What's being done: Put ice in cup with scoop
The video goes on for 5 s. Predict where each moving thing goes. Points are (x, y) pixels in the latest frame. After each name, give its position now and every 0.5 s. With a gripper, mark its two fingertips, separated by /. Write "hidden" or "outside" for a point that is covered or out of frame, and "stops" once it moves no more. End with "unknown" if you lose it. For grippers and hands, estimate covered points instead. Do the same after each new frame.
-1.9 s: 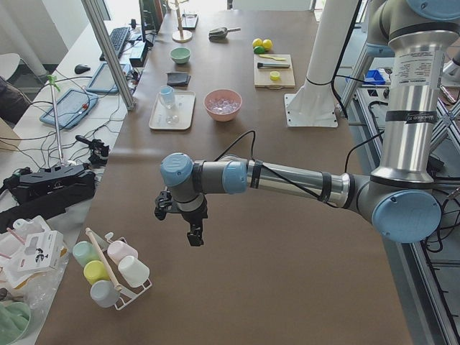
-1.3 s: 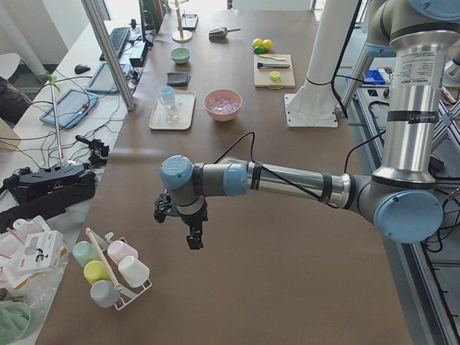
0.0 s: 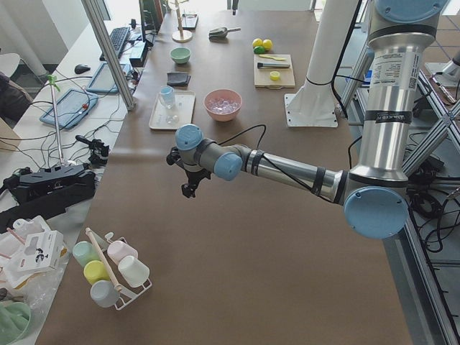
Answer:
metal scoop: (221, 32) (221, 32) (221, 32) (221, 32) (221, 32) (220, 32) (220, 31) (220, 29) (220, 26) (218, 22) (217, 27)
robot's left gripper: (193, 192)/(208, 177) (201, 168)/(218, 157) (208, 149)/(226, 142) (213, 137)/(231, 133) (219, 127)/(236, 126) (219, 127)/(236, 129) (216, 127)/(232, 129) stops
robot's right gripper: (237, 23)/(239, 18) (236, 32)/(238, 26) (238, 36)/(239, 30) (239, 38)/(240, 33) (240, 39)/(240, 36) (240, 39)/(240, 36) (240, 38)/(240, 36) (241, 36)/(240, 35) (240, 28)/(239, 27) (237, 22)/(235, 21) (231, 20)/(228, 19)

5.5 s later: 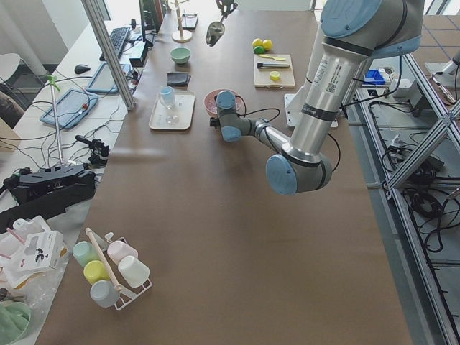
metal scoop: (216, 32) (216, 41) (217, 51) (217, 59) (218, 63) (219, 68) (220, 72) (221, 76) (221, 80) (221, 83) (221, 87)
robot's right gripper: (229, 24)/(226, 22) (230, 30)/(227, 29) (229, 38)/(225, 37) (226, 42)/(222, 42) (227, 44)/(224, 44) (226, 47)/(223, 47) (226, 52)/(222, 52) (227, 56)/(223, 56) (229, 60)/(225, 60) (229, 63)/(226, 63) (227, 68)/(223, 67)

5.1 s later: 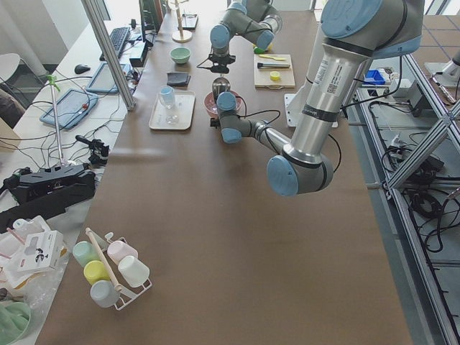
metal scoop: (221, 88) (220, 89) (220, 91) (220, 93) (221, 94) (221, 95) (221, 97) (224, 98) (226, 98) (228, 98) (230, 98)
robot's right gripper: (227, 68)/(223, 68) (226, 71)/(222, 71) (226, 74)/(223, 74) (228, 77)/(224, 76) (228, 79)/(224, 79) (228, 81)/(225, 80) (229, 85)/(225, 84) (230, 86)/(227, 86) (233, 87)/(229, 86) (234, 87)/(231, 87) (236, 89)/(233, 89)

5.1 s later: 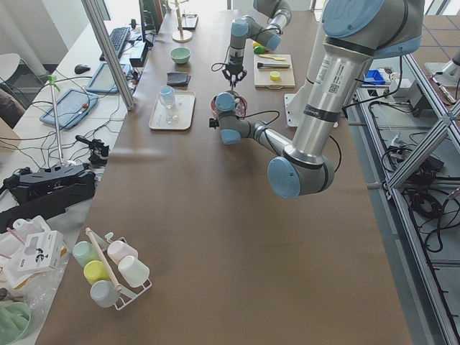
metal scoop: (231, 98) (229, 96) (228, 94) (223, 90) (211, 83) (200, 76) (193, 74) (187, 74) (182, 74) stops
robot's right gripper: (237, 90)/(233, 89) (238, 90)/(235, 90) (236, 88)/(233, 88) (233, 85)/(230, 84) (227, 79)/(224, 79) (218, 71)/(215, 70) (212, 67)/(210, 65) (206, 69)/(204, 67) (205, 69)/(202, 67) (201, 67)/(199, 66) (199, 66)/(196, 65)

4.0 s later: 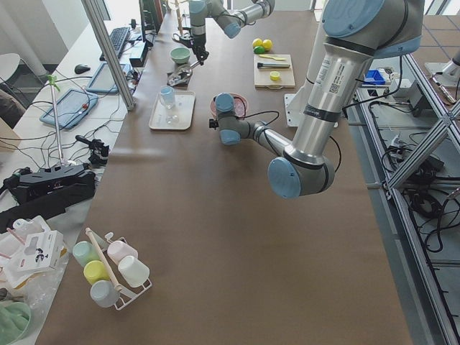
metal scoop: (182, 74) (181, 74) (179, 75) (178, 75) (181, 70) (184, 66) (192, 57) (210, 41) (216, 37) (218, 37) (220, 37)
robot's left gripper: (216, 129)/(232, 128) (216, 129)/(233, 128) (216, 129)/(233, 128) (216, 129)/(233, 128) (216, 129)/(233, 128) (216, 129)/(233, 127) (216, 128)/(233, 127) (217, 130)/(234, 128) (214, 130)/(232, 125) (205, 140)/(222, 131) (200, 178)/(215, 162)
robot's right gripper: (205, 69)/(202, 67) (201, 67)/(199, 66) (199, 66)/(196, 65) (200, 64)/(197, 62) (200, 62)/(197, 61) (203, 59)/(201, 58) (216, 48)/(215, 46) (232, 41)/(232, 39) (238, 40)/(238, 39) stops

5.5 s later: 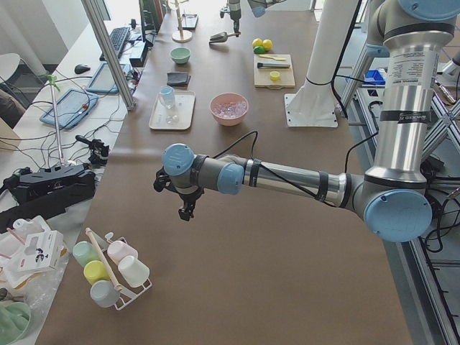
robot's left gripper: (191, 214)/(201, 193) (189, 241)/(198, 217) (192, 260)/(199, 234) (190, 260)/(197, 234) (193, 265)/(198, 238) (193, 262)/(198, 234) (192, 260)/(198, 233) (190, 257)/(196, 230) stops
robot's right gripper: (240, 42)/(241, 40) (241, 42)/(241, 41) (241, 43)/(241, 41) (240, 44)/(241, 41) (240, 39)/(241, 34) (240, 21)/(239, 16) (240, 13)/(239, 8) stops

